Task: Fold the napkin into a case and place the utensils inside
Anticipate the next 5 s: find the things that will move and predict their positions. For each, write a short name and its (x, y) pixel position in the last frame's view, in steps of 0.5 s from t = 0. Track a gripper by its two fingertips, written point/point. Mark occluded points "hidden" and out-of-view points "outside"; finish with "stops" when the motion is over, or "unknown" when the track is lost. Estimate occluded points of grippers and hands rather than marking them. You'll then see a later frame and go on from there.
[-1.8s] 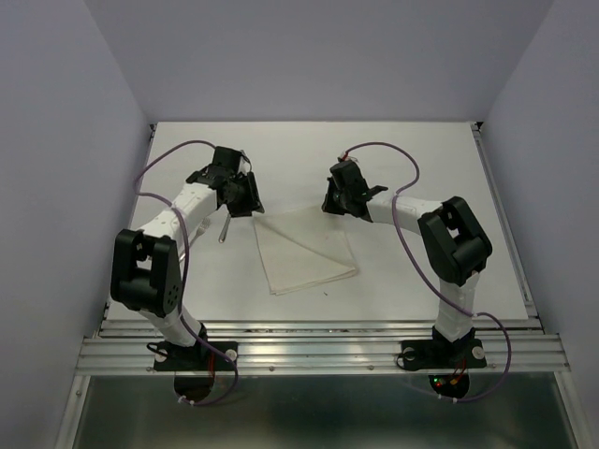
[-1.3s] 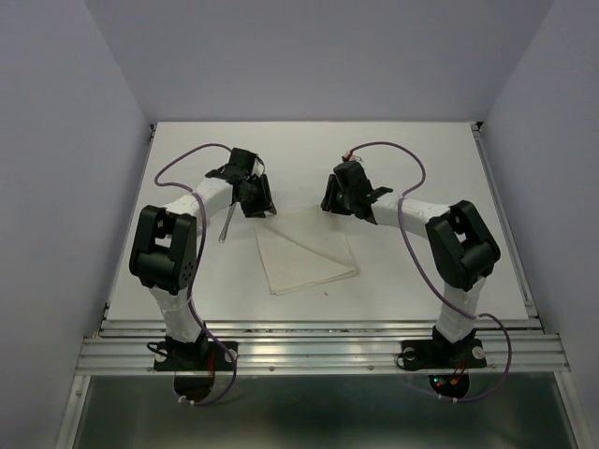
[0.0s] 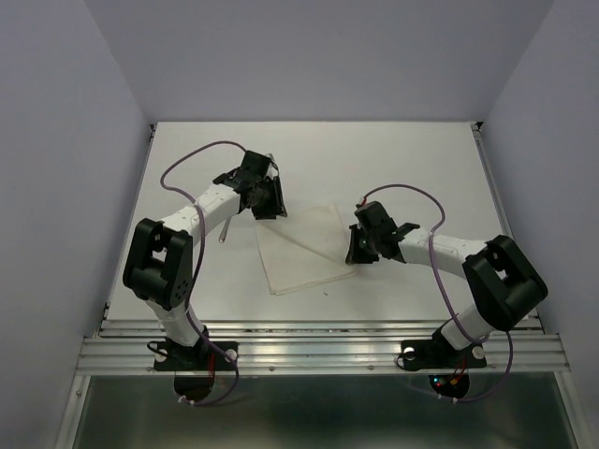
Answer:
robot's left gripper: (276, 215)/(285, 213) (272, 228)/(282, 226) (263, 223)/(272, 221) (263, 215)/(272, 213) (262, 213)/(271, 211) (269, 214)/(276, 213) (273, 222)/(277, 221) (285, 219)/(289, 218) (283, 229)/(287, 229) (273, 213)/(276, 212) (270, 214)/(274, 213)
robot's right gripper: (345, 261)/(345, 261) (347, 261)/(347, 261) (347, 261)/(347, 261) (333, 239)/(333, 239) (326, 247)/(326, 247) (309, 228)/(309, 228) (303, 235)/(303, 235) (308, 219)/(308, 219) (317, 242)/(317, 242) (328, 236)/(328, 236) (334, 234)/(335, 234)

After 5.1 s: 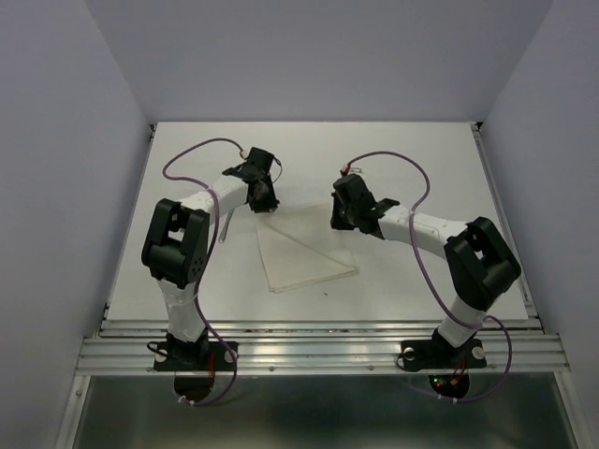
robot's left gripper: (270, 210)/(273, 209) (266, 207)/(270, 206) (262, 216)/(266, 215) (258, 208)/(262, 206) (265, 223)/(268, 222) (266, 220)/(269, 219) (260, 219)/(264, 218) (260, 219)/(262, 218) (256, 208)/(260, 207) (227, 187)/(231, 185) (219, 203)/(224, 200)
robot's right gripper: (333, 222)/(333, 222) (326, 210)/(326, 210) (326, 210)/(326, 210) (335, 206)/(335, 206) (346, 242)/(346, 242) (345, 247)/(345, 247) (344, 256)/(344, 256) (342, 256)/(342, 256) (347, 256)/(347, 256) (329, 231)/(329, 231) (277, 220)/(279, 220)

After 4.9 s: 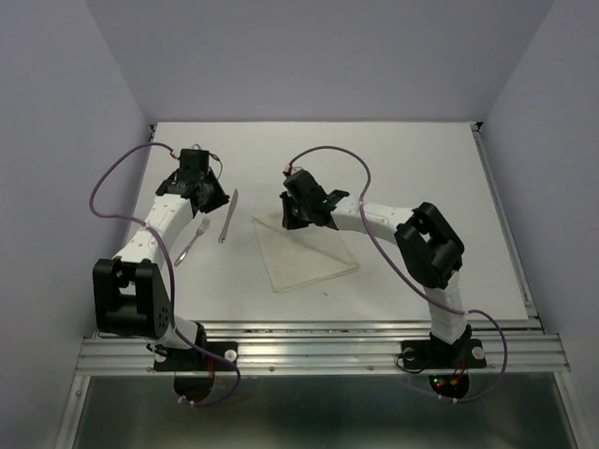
white cloth napkin: (304, 245) (304, 245) (302, 243) (300, 242) (300, 242) (300, 242) (300, 242) (301, 242) (301, 242) (289, 249) (288, 251)
robot's left gripper: (221, 204)/(225, 201) (214, 206)/(219, 204) (215, 213)/(219, 210) (216, 212)/(220, 209) (218, 212)/(223, 210) (220, 213)/(225, 211) (227, 214)/(235, 211) (250, 221)/(257, 218) (269, 205)/(277, 203) stops
robot's right gripper: (285, 223)/(285, 223) (268, 218)/(271, 217) (267, 217)/(270, 216) (278, 214)/(281, 214) (285, 218)/(287, 217) (307, 241)/(310, 240) (317, 224)/(320, 223) (348, 224)/(352, 224) (340, 245)/(347, 246) (321, 273)/(325, 274) (325, 235)/(344, 239)

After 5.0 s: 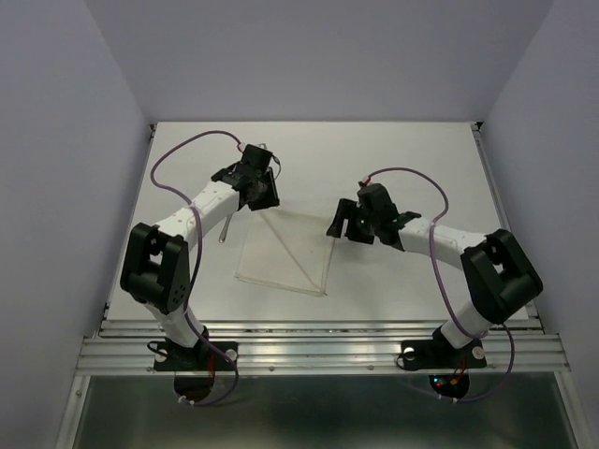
white cloth napkin: (288, 251) (287, 251) (287, 248) (306, 244) (308, 244) (308, 244) (308, 244) (308, 244) (306, 243) stops
robot's left gripper: (269, 206)/(277, 204) (277, 224)/(285, 223) (277, 234)/(285, 233) (287, 218)/(295, 218) (313, 221)/(321, 222) (326, 248)/(334, 250) (338, 277)/(351, 286) (330, 281)/(341, 289) (336, 284)/(338, 287) (329, 281)/(329, 281) (333, 271)/(333, 271)
robot's right gripper: (325, 235)/(344, 239) (320, 230)/(333, 233) (326, 228)/(326, 228) (353, 233)/(353, 233) (359, 232)/(370, 241) (349, 224)/(360, 231) (347, 223)/(358, 230) (347, 223)/(358, 230) (347, 223)/(358, 230) (348, 229)/(362, 238) (343, 230)/(354, 238)

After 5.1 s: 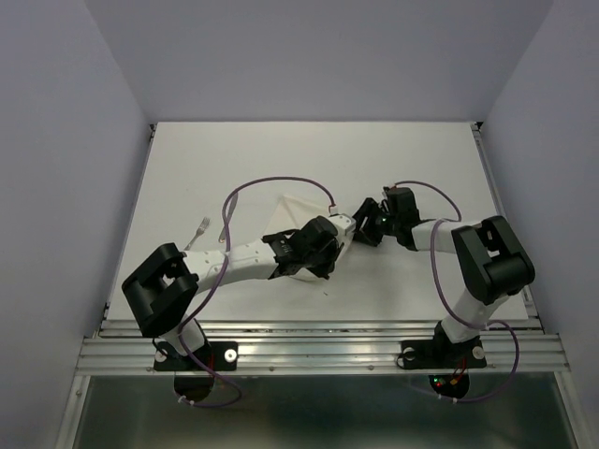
white cloth napkin: (305, 239) (303, 240) (307, 239) (327, 225) (347, 211) (374, 207) (445, 200) (424, 210) (405, 225) (395, 231) (385, 233)
robot's left gripper: (333, 269)/(333, 269) (334, 271)/(334, 271) (335, 270)/(335, 270) (356, 234)/(356, 234) (375, 220)/(375, 220) (397, 217)/(397, 217) (461, 213)/(461, 213) (426, 233)/(426, 233) (395, 240)/(395, 240) (376, 244)/(376, 244) (365, 249)/(365, 249)
robot's right gripper: (341, 229)/(351, 237) (343, 232)/(343, 232) (348, 231)/(348, 231) (364, 189)/(364, 189) (382, 176)/(382, 176) (398, 168)/(398, 168) (459, 151)/(459, 151) (416, 175)/(416, 175) (378, 192)/(378, 192) (363, 195)/(363, 195) (346, 205)/(346, 205)

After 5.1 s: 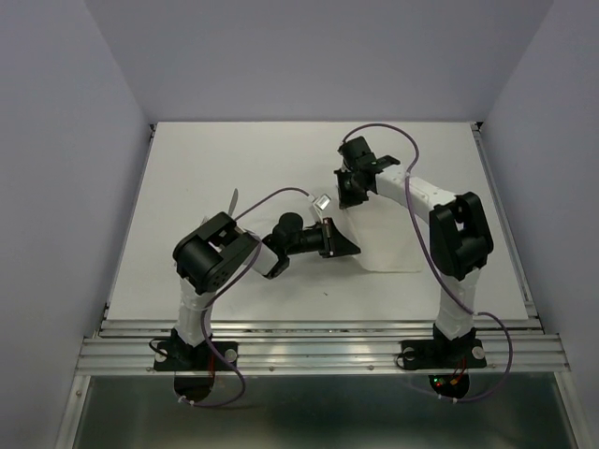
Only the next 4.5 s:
white cloth napkin: (382, 234) (374, 191) (394, 194) (416, 212) (437, 229) (420, 233) (437, 224) (449, 220) (428, 226) (398, 235)
robot's left gripper: (361, 249)/(361, 249) (382, 205)/(382, 205) (411, 205)/(411, 205) (473, 225)/(473, 225) (443, 243)/(443, 243) (400, 250)/(400, 250) (433, 232)/(433, 232) (464, 235)/(464, 235) (398, 262)/(398, 262) (371, 252)/(371, 252)
robot's right gripper: (342, 204)/(342, 204) (383, 150)/(383, 150) (425, 153)/(425, 153) (481, 162)/(481, 162) (452, 182)/(452, 182) (397, 195)/(397, 195) (445, 178)/(445, 178) (485, 168)/(485, 168) (397, 204)/(397, 204) (361, 202)/(361, 202)

